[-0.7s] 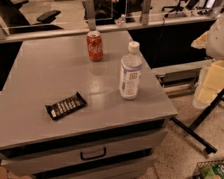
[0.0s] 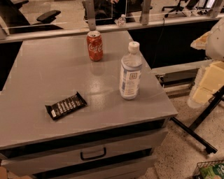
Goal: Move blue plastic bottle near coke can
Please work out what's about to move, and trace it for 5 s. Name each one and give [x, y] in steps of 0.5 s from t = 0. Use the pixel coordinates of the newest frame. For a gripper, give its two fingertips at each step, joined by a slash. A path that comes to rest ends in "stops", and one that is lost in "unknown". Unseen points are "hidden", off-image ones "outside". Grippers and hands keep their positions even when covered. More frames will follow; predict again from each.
clear plastic bottle with blue label: [131, 72] [131, 72] [131, 72] [131, 72] [131, 72] [131, 72] [131, 72] [131, 71] [130, 67] [129, 60] [129, 45]
robot gripper with yellow fingers: [191, 105]/[191, 45] [177, 107]/[188, 54] [163, 109]/[185, 62] [151, 100]/[170, 54] [146, 98]/[162, 51] [137, 99]/[156, 55] [128, 97]/[147, 57] [121, 91]/[139, 59] [119, 81]/[133, 60] [117, 70]/[128, 56] [118, 56]/[127, 42]

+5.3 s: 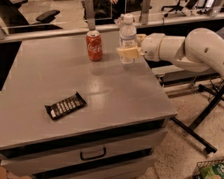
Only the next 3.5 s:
clear plastic bottle with blue label: [128, 41] [125, 37] [120, 34] [117, 35] [115, 36] stops
robot gripper with yellow fingers: [118, 50]/[126, 37] [115, 45]/[123, 33] [111, 41]/[119, 31] [108, 42]/[115, 32] [106, 44]/[114, 33] [105, 47]/[114, 33] [104, 51]/[119, 31] [116, 52]/[133, 29]

